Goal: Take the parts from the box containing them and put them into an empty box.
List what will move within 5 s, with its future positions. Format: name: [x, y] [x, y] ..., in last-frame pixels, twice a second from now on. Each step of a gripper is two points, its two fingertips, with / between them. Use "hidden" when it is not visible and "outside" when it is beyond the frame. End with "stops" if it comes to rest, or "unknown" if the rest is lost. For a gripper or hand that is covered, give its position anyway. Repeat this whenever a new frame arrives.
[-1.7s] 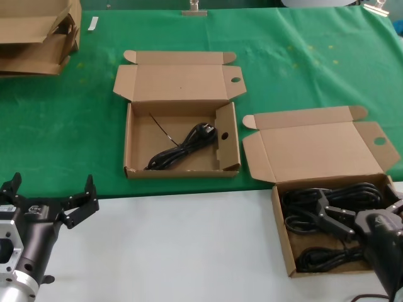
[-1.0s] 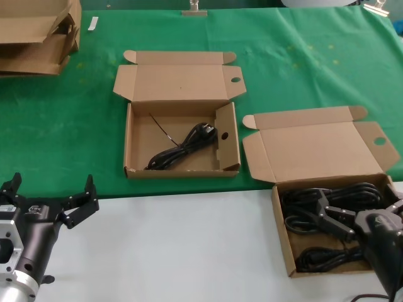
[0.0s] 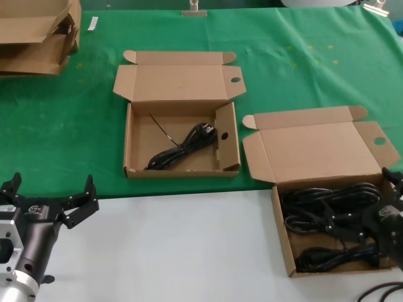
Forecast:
bundled black power cable: [334, 221] [333, 220] [332, 218] [332, 214] [332, 210] [333, 206] [336, 202] [340, 184] [306, 163] [262, 142] [192, 127]
right gripper: [322, 200]/[383, 169] [316, 215]/[361, 172] [309, 223]/[340, 174] [308, 218]/[331, 180] [313, 213]/[326, 192] [317, 209]/[323, 201] [321, 206]/[326, 198] [324, 186]/[329, 178] [289, 164]/[293, 157] [243, 142]/[247, 135] [176, 131]/[180, 124]

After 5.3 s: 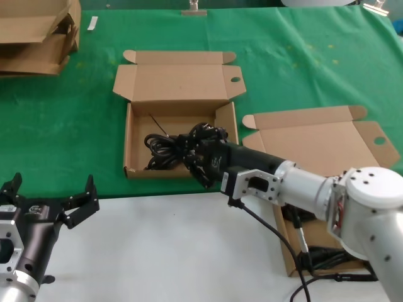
bundled black power cable: [186, 145] [188, 137] [187, 137] [178, 144] stops
right gripper: [173, 145]/[176, 138] [172, 135]/[176, 128] [170, 143]/[174, 119] [192, 145]/[211, 101] [229, 142]/[263, 87] [244, 156]/[286, 105] [258, 164]/[309, 124] [276, 173]/[335, 145] [294, 181]/[358, 163] [308, 186]/[374, 176] [310, 187]/[378, 178]

